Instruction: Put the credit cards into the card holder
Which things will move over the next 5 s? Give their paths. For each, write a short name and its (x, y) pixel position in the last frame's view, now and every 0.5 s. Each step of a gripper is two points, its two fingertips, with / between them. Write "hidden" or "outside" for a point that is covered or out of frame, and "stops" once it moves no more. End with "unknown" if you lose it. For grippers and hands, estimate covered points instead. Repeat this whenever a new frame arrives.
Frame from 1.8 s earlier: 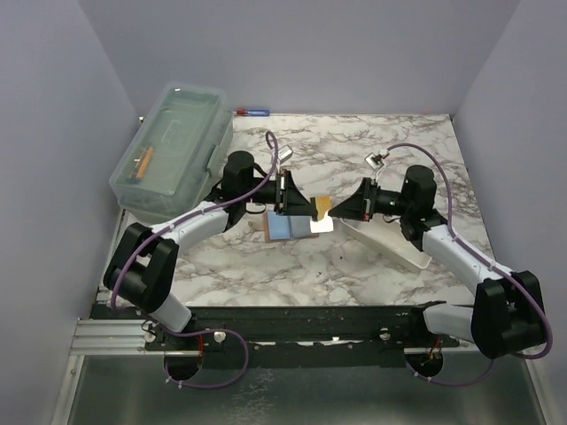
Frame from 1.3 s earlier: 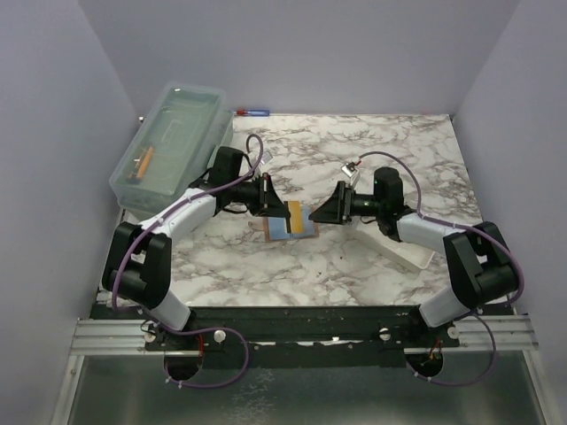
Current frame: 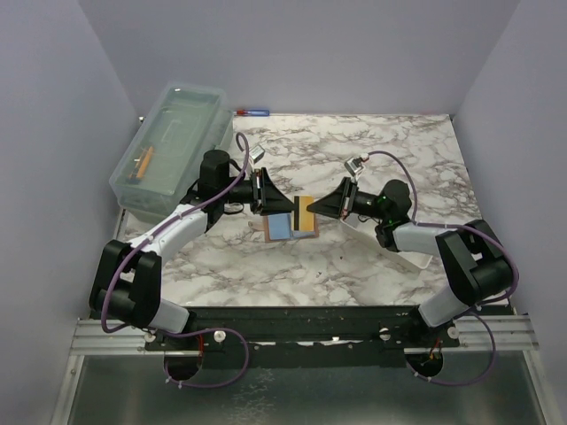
gold credit card with black stripe: (304, 213) (301, 209) (287, 216) (277, 227) (281, 229) (284, 230) (285, 230) (286, 222) (287, 221) (289, 222) (292, 222)
robot's left gripper: (294, 208)/(296, 206) (294, 204)/(295, 203) (273, 208)/(274, 208) (273, 220)/(273, 220) (278, 223)/(279, 222) (280, 226)/(280, 226) (280, 224)/(280, 224) (280, 218)/(280, 218) (281, 218)/(281, 218) (284, 219)/(284, 219) (285, 220)/(286, 220)
robot's right gripper: (308, 207)/(308, 207) (305, 201)/(305, 201) (299, 194)/(302, 196) (302, 215)/(302, 215) (305, 215)/(305, 215) (306, 215)/(306, 215) (305, 215)/(305, 215) (305, 215)/(305, 215) (305, 215)/(305, 215) (306, 214)/(309, 214) (309, 216)/(311, 216)

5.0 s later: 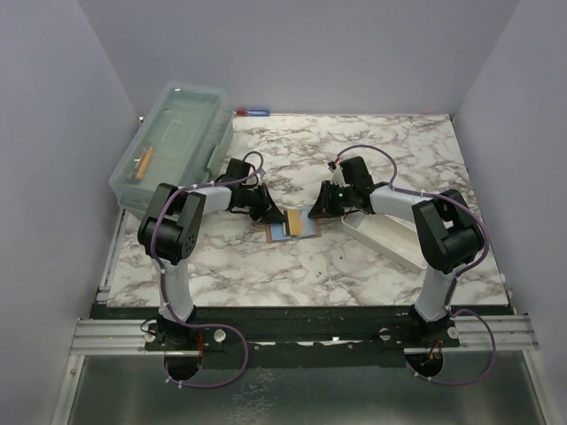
gold credit card with black stripe: (292, 222) (296, 222) (299, 222) (302, 221) stops
robot's left gripper: (285, 220)/(286, 220) (291, 219)/(291, 219) (293, 219)/(293, 219) (293, 219)/(293, 219) (296, 220)/(297, 219) (297, 220)/(303, 217) (297, 220)/(310, 215) (292, 222)/(309, 216) (287, 207)/(308, 203) (283, 209)/(304, 208) (283, 209)/(303, 209)
robot's right gripper: (309, 216)/(311, 216) (309, 218)/(310, 218) (310, 217)/(314, 218) (315, 218)/(320, 219) (316, 221)/(316, 221) (316, 220)/(316, 220) (316, 220)/(316, 220) (317, 218)/(320, 218) (334, 202)/(352, 208) (350, 211)/(368, 225) (350, 209)/(361, 219)

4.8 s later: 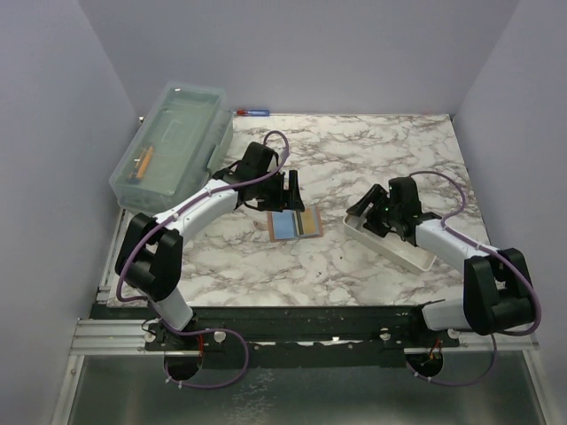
grey credit card with black stripe: (360, 220) (358, 218) (356, 216) (357, 205) (348, 199) (314, 209) (301, 215) (299, 219) (298, 221) (304, 222) (317, 221)
white rectangular tray: (390, 240) (386, 237) (381, 233) (381, 232) (382, 232) (380, 233) (378, 233) (376, 232) (375, 232) (376, 231) (383, 232)
robot's left gripper: (283, 209)/(304, 209) (283, 210)/(303, 209) (282, 209)/(303, 209) (281, 209)/(302, 208) (258, 215)/(278, 211) (257, 226)/(273, 222) stops
robot's right gripper: (349, 210)/(363, 224) (352, 210)/(358, 216) (357, 215)/(357, 216) (363, 213)/(363, 213) (345, 191)/(345, 191) (307, 205)/(307, 205) (306, 216)/(306, 216) (305, 217)/(305, 217) (300, 217)/(300, 217) (309, 219)/(309, 219) (321, 221)/(321, 221)

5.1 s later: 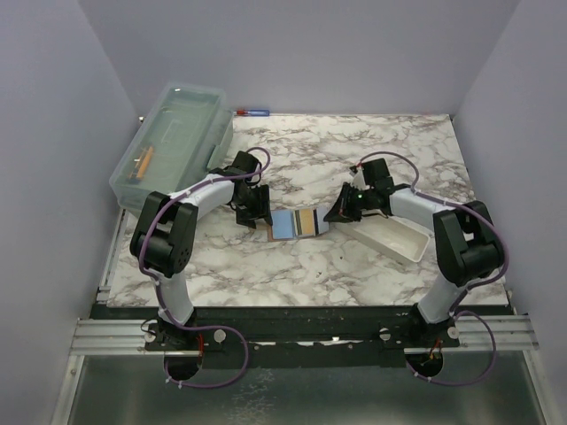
grey credit card with black stripe: (321, 220) (342, 216) (303, 211) (299, 221) (297, 223) (295, 222) (293, 222) (292, 223) stops
white rectangular tray: (385, 232) (400, 235) stops
robot's right gripper: (326, 219)/(326, 219) (347, 215)/(347, 215) (305, 209)/(305, 209) (303, 220)/(303, 220) (302, 222)/(302, 222) (299, 219)/(299, 219) (296, 222)/(297, 223) (290, 220)/(299, 223) (284, 221)/(300, 223) (289, 221)/(306, 223) (278, 220)/(292, 222)

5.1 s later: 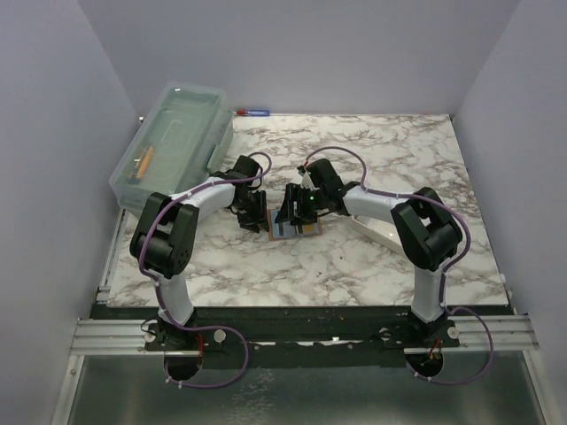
robot's left gripper: (259, 231)/(268, 229) (260, 231)/(268, 229) (260, 231)/(269, 229) (260, 231)/(269, 229) (260, 231)/(269, 229) (260, 231)/(269, 229) (255, 224)/(269, 221) (266, 220)/(275, 216) (266, 224)/(279, 218) stops
robot's right gripper: (276, 221)/(290, 223) (280, 223)/(297, 226) (277, 222)/(294, 224) (275, 221)/(293, 224) (276, 219)/(295, 220) (270, 218)/(287, 218) (284, 221)/(289, 221) (287, 224)/(288, 224) stops

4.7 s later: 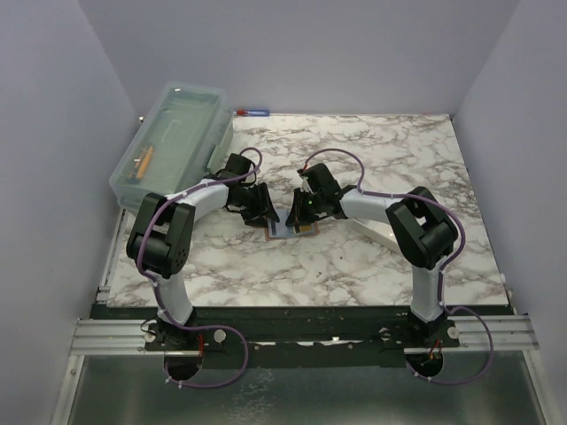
grey credit card with black stripe: (281, 223) (281, 223) (282, 222) (285, 221) (290, 221) (295, 221) (298, 221) stops
robot's left gripper: (268, 224)/(279, 219) (269, 224)/(278, 219) (273, 218)/(281, 214) (277, 218)/(285, 214) (284, 215)/(294, 211) (292, 213)/(302, 209) (292, 214)/(305, 208) (286, 216)/(300, 211) (284, 212)/(300, 206) stops
robot's right gripper: (288, 223)/(288, 223) (288, 223)/(288, 223) (288, 223)/(288, 223) (288, 219)/(293, 219) (300, 221)/(307, 222) (305, 219)/(311, 220) (315, 220)/(323, 222) (321, 213)/(340, 215) (356, 202)/(378, 218) (355, 202)/(373, 220) (356, 203)/(367, 216)

